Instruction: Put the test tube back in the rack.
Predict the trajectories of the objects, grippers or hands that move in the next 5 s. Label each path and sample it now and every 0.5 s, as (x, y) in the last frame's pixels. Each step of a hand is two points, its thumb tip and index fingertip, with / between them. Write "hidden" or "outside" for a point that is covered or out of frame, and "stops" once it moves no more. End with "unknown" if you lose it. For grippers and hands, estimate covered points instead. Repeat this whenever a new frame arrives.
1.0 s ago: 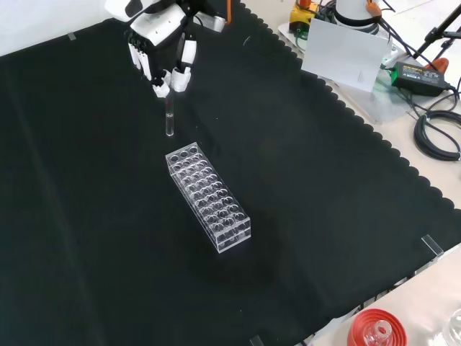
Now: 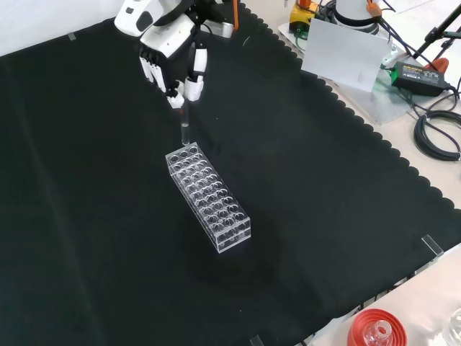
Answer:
clear test tube: (184, 118) (188, 122) (193, 126) (191, 130) (182, 133) (184, 133) (185, 135) (186, 135) (185, 136) stops
white and black robot hand: (190, 97)/(179, 104) (194, 102)/(183, 110) (197, 107)/(187, 115) (195, 112)/(184, 120) (187, 116)/(175, 124) (188, 117)/(176, 125) (190, 118)/(178, 125) (190, 118)/(178, 126) (189, 119)/(178, 127) stops

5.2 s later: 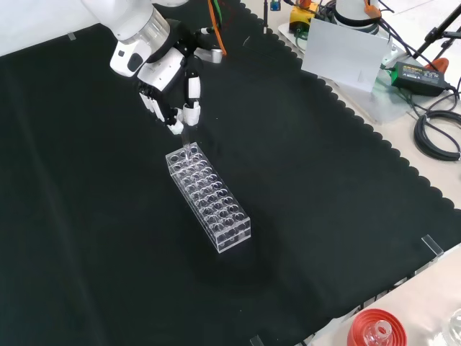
clear test tube: (186, 141) (186, 143) (185, 146) (185, 147) (186, 148) (187, 152) (187, 154) (188, 157) (189, 161) stops
white and black robot hand: (189, 123)/(179, 130) (189, 125)/(179, 133) (189, 128)/(178, 136) (188, 129)/(178, 137) (188, 130)/(178, 138) (189, 134)/(178, 142) (189, 136)/(179, 144) (191, 140)/(181, 148) (192, 143)/(181, 152) (197, 143)/(173, 157) (198, 135)/(163, 154)

